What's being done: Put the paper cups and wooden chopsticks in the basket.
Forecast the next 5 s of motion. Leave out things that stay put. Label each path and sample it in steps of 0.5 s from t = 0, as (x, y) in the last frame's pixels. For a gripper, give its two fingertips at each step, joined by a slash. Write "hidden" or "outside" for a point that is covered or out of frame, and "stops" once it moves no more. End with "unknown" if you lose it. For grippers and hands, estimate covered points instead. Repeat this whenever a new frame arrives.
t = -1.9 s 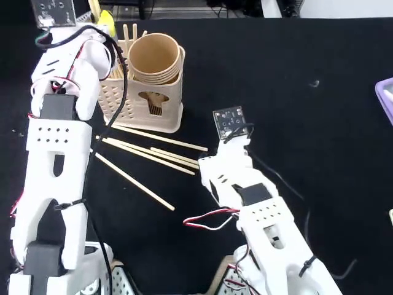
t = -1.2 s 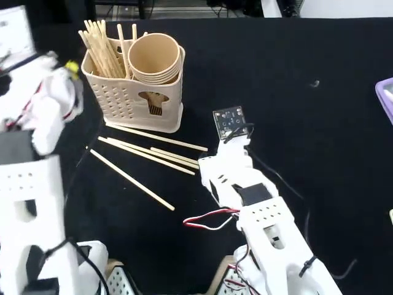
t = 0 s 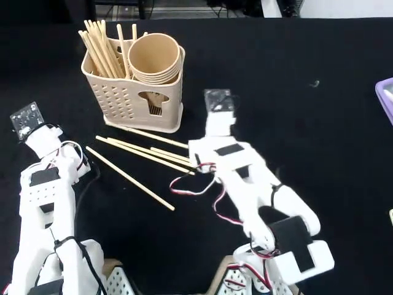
wooden chopstick: (146, 155) (144, 157) (143, 160) (142, 161) (139, 167) (137, 171) stops
wooden chopstick: (157, 154) (156, 158) (157, 161) (156, 163) (157, 169) (166, 175) (172, 175) (177, 175) (181, 175) (180, 178) (178, 179)
wooden chopstick: (200, 163) (197, 170) (197, 172) (193, 177) (189, 187) (197, 194) (202, 194) (206, 194) (209, 194) (208, 196) (206, 199)
left gripper: (71, 176)/(84, 170) (71, 176)/(84, 170) (72, 177)/(84, 171) (76, 184)/(88, 177) stops
right gripper: (200, 157)/(220, 154) (192, 171)/(212, 162) (192, 179)/(211, 166) (182, 188)/(199, 170) (184, 189)/(200, 171) (191, 195)/(206, 177) (194, 194)/(207, 179) (196, 192)/(207, 180) (196, 190)/(205, 181) (189, 189)/(195, 183) (186, 190)/(192, 184)

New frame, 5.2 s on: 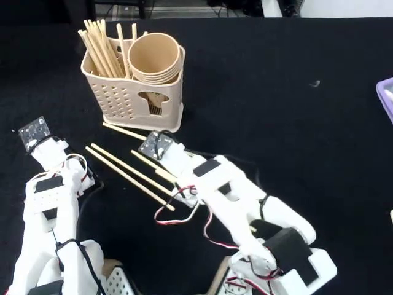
wooden chopstick: (153, 141) (153, 141) (153, 141) (153, 141) (153, 141) (153, 141) (153, 141) (153, 141) (153, 141) (154, 145) (157, 165)
wooden chopstick: (178, 180) (159, 136) (128, 80) (101, 37) (103, 41) (103, 55) (103, 69) (103, 72) stops
wooden chopstick: (206, 200) (184, 169) (145, 111) (107, 55) (107, 54) (107, 61) (106, 68) stops
right gripper: (186, 190)/(192, 184) (169, 158)/(177, 154) (131, 96)/(141, 91) (90, 30)/(102, 23) (85, 8)/(96, 3) (92, 26)/(104, 20) (99, 44)/(111, 38) (127, 84)/(142, 76) (162, 130)/(178, 119) (190, 171)/(208, 157) (193, 190)/(208, 175)

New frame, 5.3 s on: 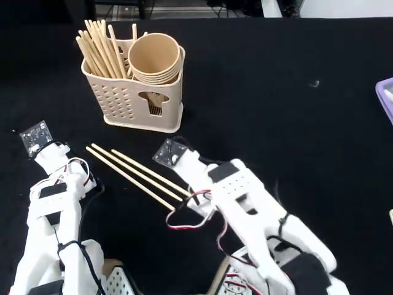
wooden chopstick: (158, 177) (159, 178) hidden hidden (160, 179) (156, 164) (122, 93) (108, 48) (105, 65) (104, 72) (103, 73)
wooden chopstick: (137, 172) (137, 172) (137, 172) (137, 172) (138, 171) (132, 152) (103, 69) (103, 34) (105, 59) (106, 70) (106, 71)
right gripper: (195, 202)/(209, 186) (173, 195)/(186, 179) (144, 182)/(157, 166) (131, 175)/(141, 162) (131, 172)/(137, 163) (129, 156)/(135, 149) (108, 82)/(117, 75) (91, 12)/(104, 5) (100, 29)/(115, 23) (114, 91)/(130, 82) (133, 181)/(146, 167)

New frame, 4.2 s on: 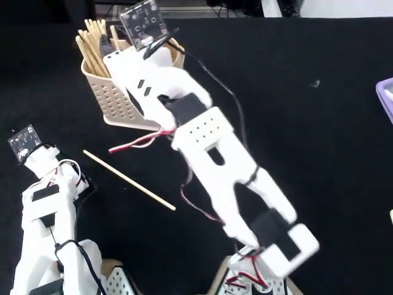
wooden chopstick: (130, 180) (130, 180) (129, 171) (126, 147) (123, 123) (112, 90) (99, 55) (102, 31) (107, 28) (107, 36) (108, 44)
right gripper: (103, 36)/(120, 30) (122, 127)/(136, 116) (131, 173)/(144, 160) (127, 151)/(137, 141) (124, 129)/(131, 123) (107, 88)/(114, 83) (87, 42)/(94, 37) (88, 11)/(95, 8) (92, 3)/(99, 0) (92, 9)/(99, 6) (92, 16)/(99, 13)

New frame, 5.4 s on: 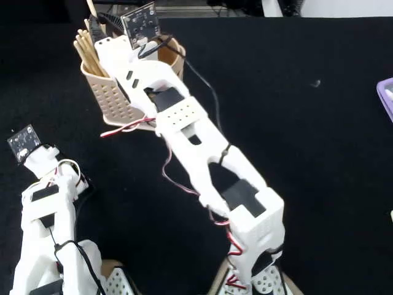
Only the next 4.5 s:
wooden chopstick: (109, 45) (111, 64) stops
left gripper: (74, 190)/(86, 183) (74, 190)/(86, 183) (74, 190)/(86, 183) (76, 188)/(87, 183) (80, 181)/(90, 177) (85, 170)/(93, 168) (91, 192)/(99, 192) (92, 198)/(100, 198) stops
right gripper: (92, 17)/(99, 14) (93, 16)/(108, 10) (125, 41)/(141, 34) (202, 109)/(217, 104) (246, 144)/(258, 142) (241, 167)/(250, 166) (241, 193)/(250, 192) (241, 198)/(250, 197) stops

